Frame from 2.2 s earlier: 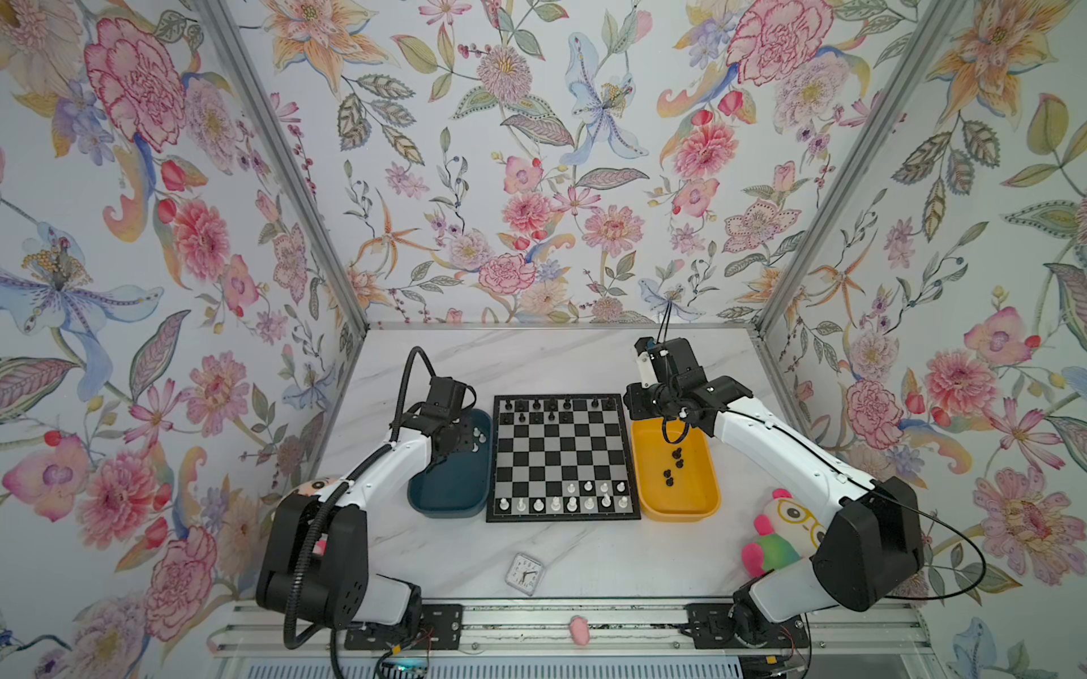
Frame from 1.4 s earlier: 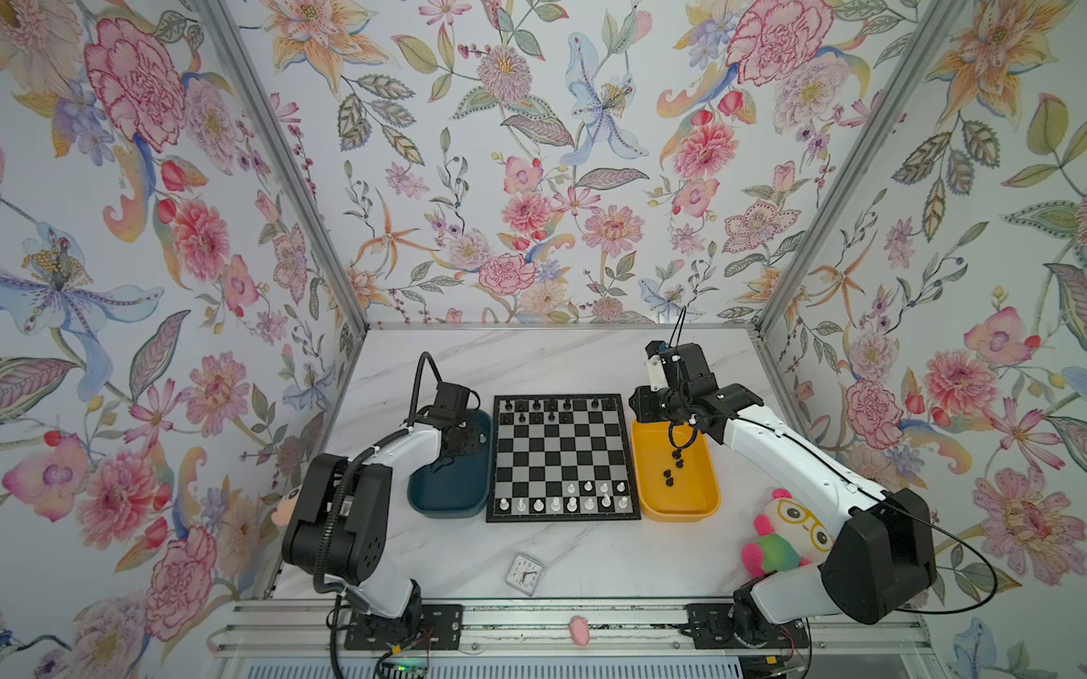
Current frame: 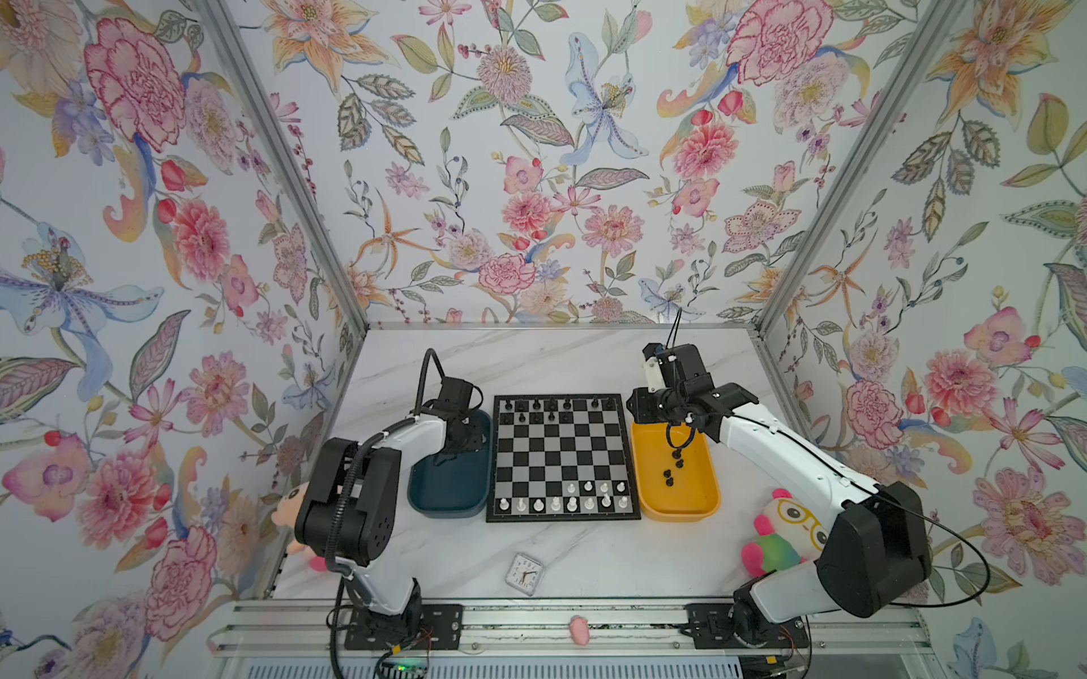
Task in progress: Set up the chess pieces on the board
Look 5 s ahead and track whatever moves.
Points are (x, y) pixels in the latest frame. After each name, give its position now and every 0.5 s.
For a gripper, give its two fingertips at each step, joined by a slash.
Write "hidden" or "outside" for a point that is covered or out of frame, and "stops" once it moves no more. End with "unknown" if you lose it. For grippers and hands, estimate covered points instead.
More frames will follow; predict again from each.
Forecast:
left gripper: (462, 448)/(474, 450) (463, 447)/(473, 449) (464, 446)/(472, 448) (465, 446)/(472, 448) (465, 438)/(472, 440) (472, 425)/(479, 427) (511, 439)/(518, 441) (542, 459)/(549, 461) (550, 471)/(557, 473) (550, 480)/(557, 482) (550, 489)/(557, 491)
right gripper: (632, 418)/(644, 418) (632, 418)/(644, 418) (632, 418)/(644, 418) (632, 418)/(644, 418) (632, 418)/(644, 418) (631, 421)/(643, 421) (630, 425)/(642, 425) (628, 432)/(640, 432) (626, 437)/(638, 437) stops

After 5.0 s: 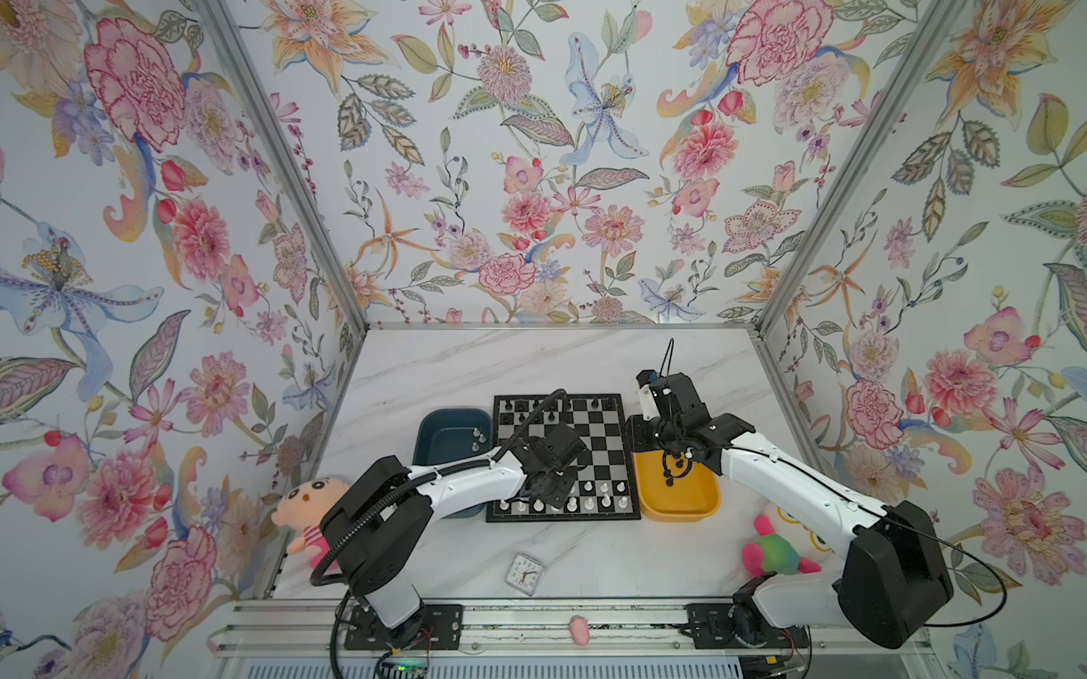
left gripper: (550, 489)/(557, 491) (550, 489)/(557, 491) (550, 489)/(557, 491) (550, 489)/(558, 491) (549, 487)/(559, 489) (549, 483)/(561, 484) (532, 465)/(544, 466) (478, 445)/(490, 447) (470, 449)/(482, 450) stops

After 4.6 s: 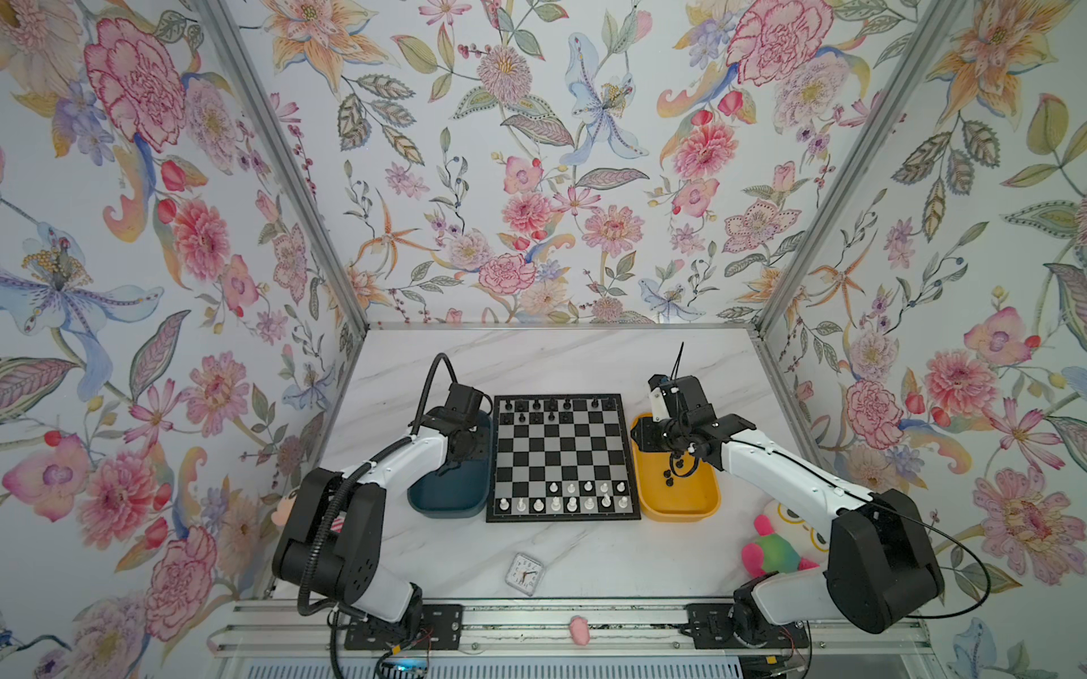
left gripper: (470, 450)/(482, 452) (469, 450)/(481, 452) (469, 449)/(481, 450) (470, 447)/(481, 449) (471, 446)/(480, 448) (472, 446)/(479, 448) (472, 445)/(479, 446) (484, 429)/(491, 431) (525, 452)/(532, 453) (532, 471)/(539, 473) (534, 483)/(541, 484)

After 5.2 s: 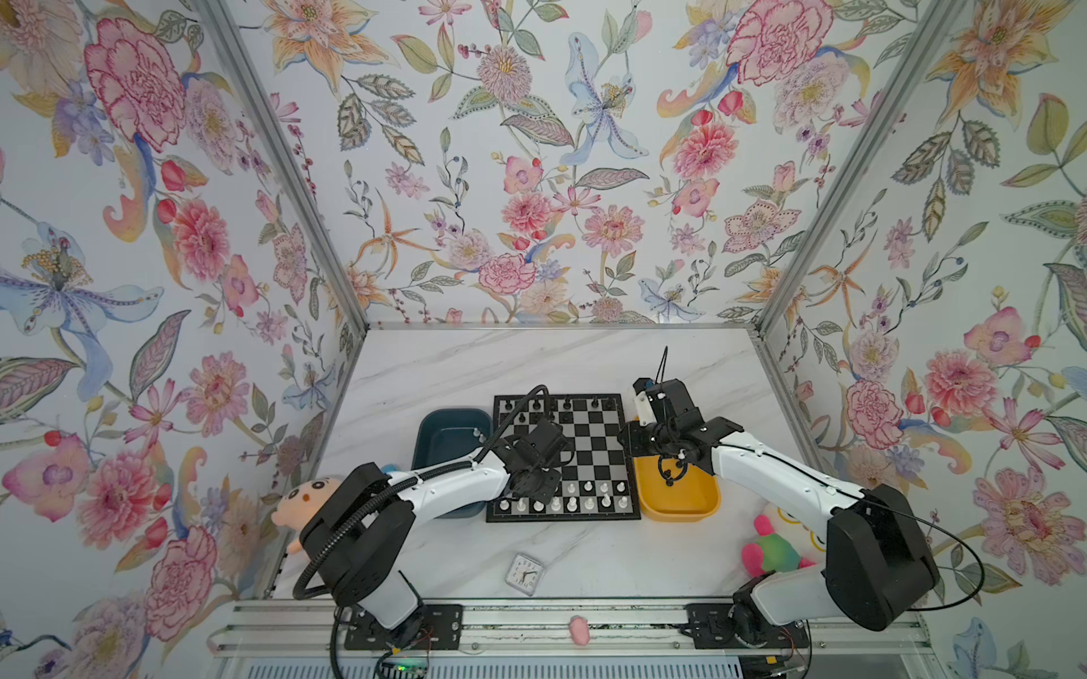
left gripper: (533, 485)/(540, 487) (533, 485)/(540, 487) (533, 487)/(540, 489) (532, 487)/(542, 489) (532, 487)/(543, 489) (545, 472)/(557, 474) (513, 412)/(525, 414) (493, 403)/(505, 404) stops
right gripper: (622, 450)/(634, 450) (622, 450)/(634, 450) (622, 450)/(634, 450) (622, 450)/(634, 450) (622, 450)/(634, 450) (625, 452)/(637, 452) (664, 443)/(676, 443) (677, 446)/(689, 447) stops

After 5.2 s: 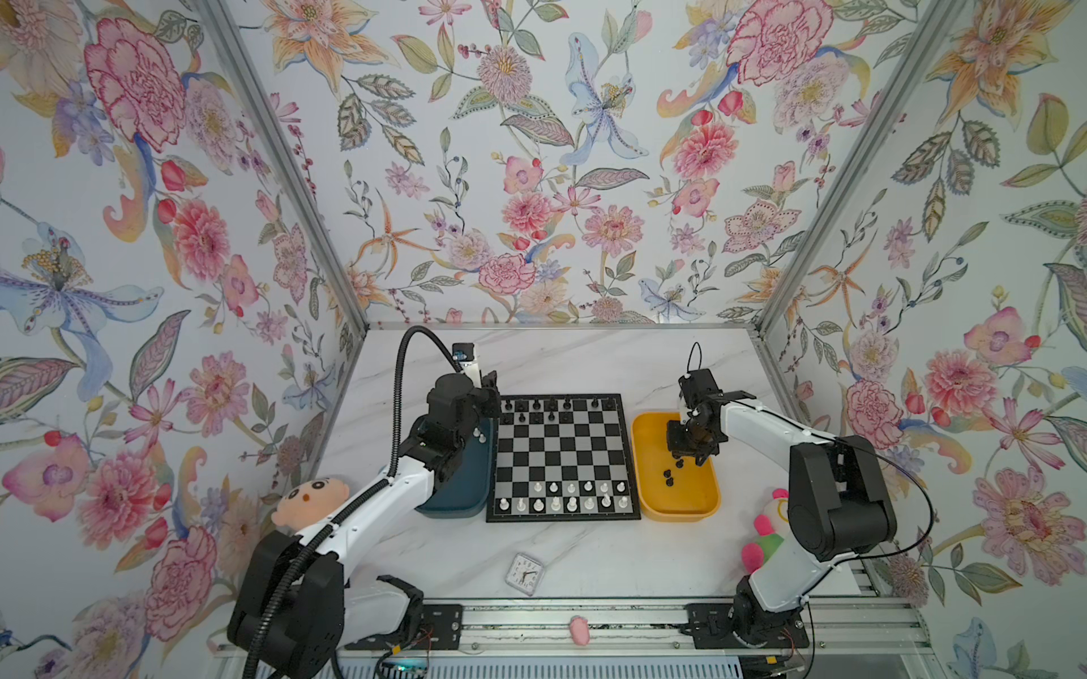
black chess piece: (676, 453) (676, 453) (676, 453) hidden hidden hidden hidden hidden hidden (579, 406) (579, 406)
right gripper: (669, 452)/(683, 453) (671, 453)/(681, 453) (673, 453)/(679, 453) (671, 438)/(678, 438) (645, 413)/(652, 413) (607, 402)/(613, 402) (582, 398)/(588, 398) stops

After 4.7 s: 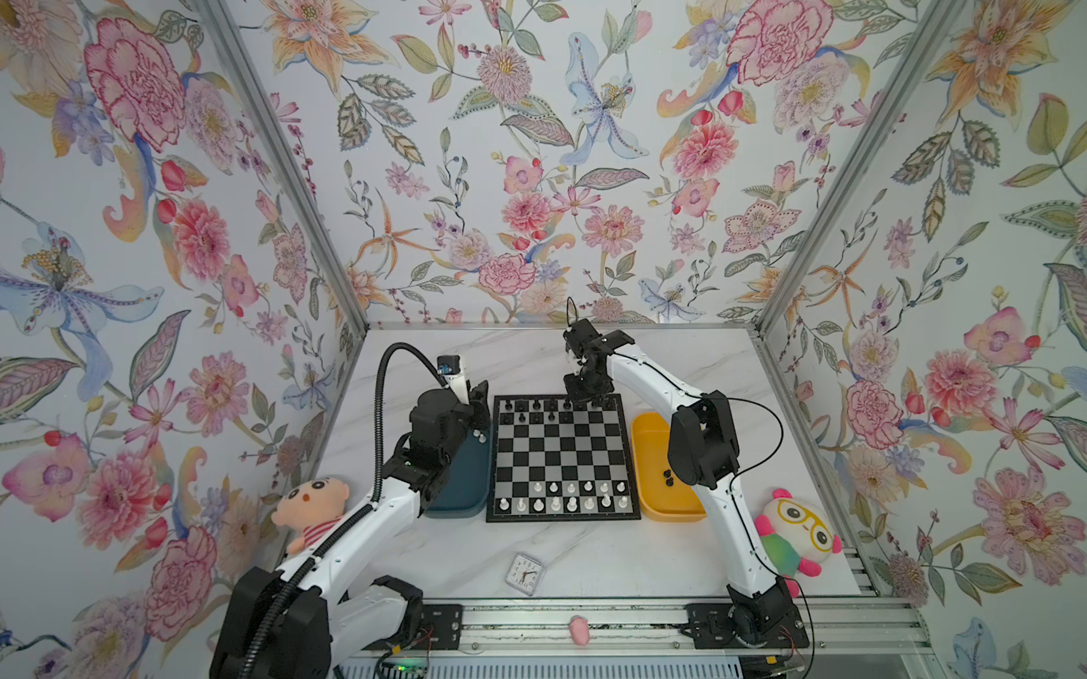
right gripper: (576, 402)/(583, 402) (576, 402)/(583, 402) (574, 402)/(584, 402) (574, 402)/(586, 402) (583, 383)/(594, 383) (634, 418)/(646, 418) (664, 462)/(676, 462) (661, 469)/(673, 469) stops

